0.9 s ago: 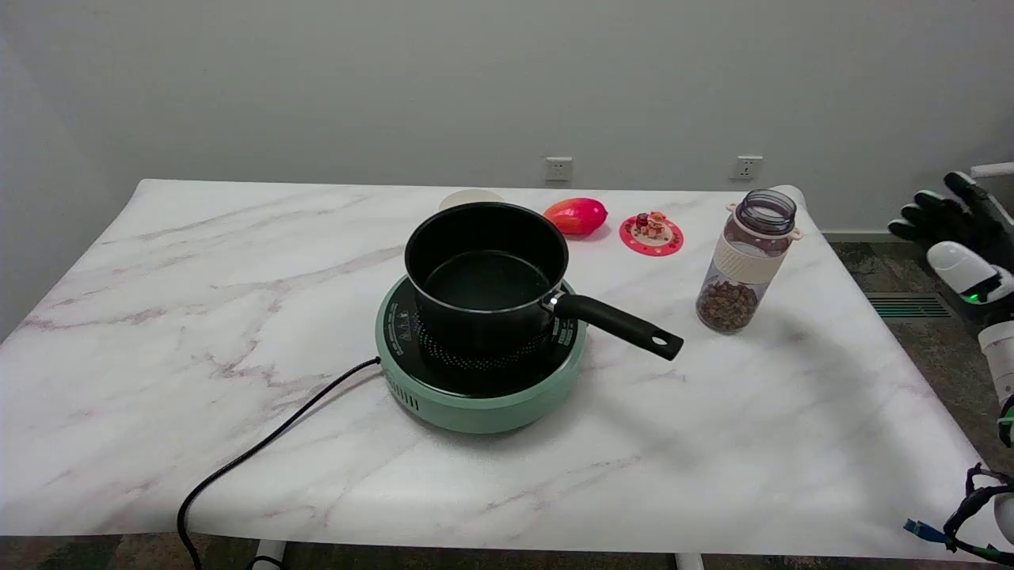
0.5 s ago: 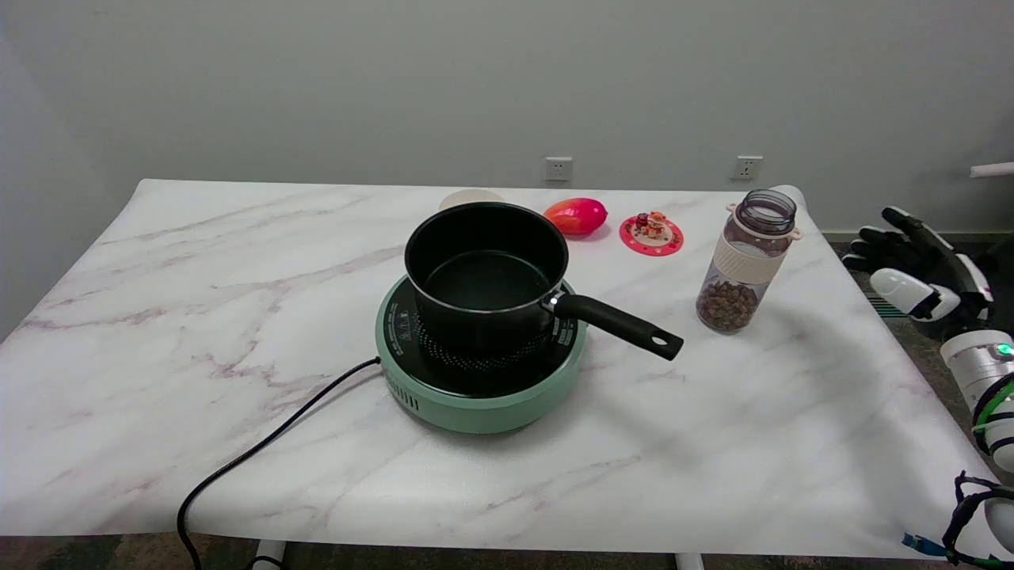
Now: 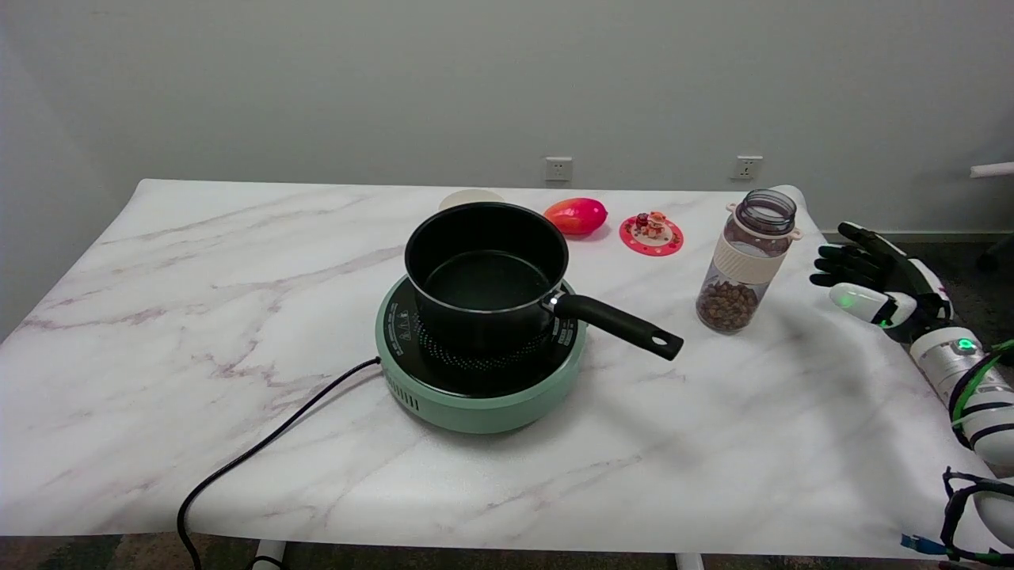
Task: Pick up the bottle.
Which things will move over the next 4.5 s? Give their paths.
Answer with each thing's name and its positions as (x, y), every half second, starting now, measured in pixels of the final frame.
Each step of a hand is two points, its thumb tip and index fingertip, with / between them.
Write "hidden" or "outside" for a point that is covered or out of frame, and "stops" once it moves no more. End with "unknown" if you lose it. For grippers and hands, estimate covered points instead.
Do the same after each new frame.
clear bottle with brown beans: (745, 263) (745, 263) (745, 263) (745, 263) (745, 263) (745, 263) (747, 264) (748, 266) (749, 251) (742, 216)
five-fingered robot hand: (833, 293)/(841, 226) (808, 287)/(808, 214) (782, 280)/(778, 203) (761, 278)/(759, 201) (744, 279)/(743, 206) (728, 274)/(732, 211) (719, 268)/(728, 218) (717, 266)/(731, 225) (717, 249)/(732, 212) (708, 218)/(722, 180)

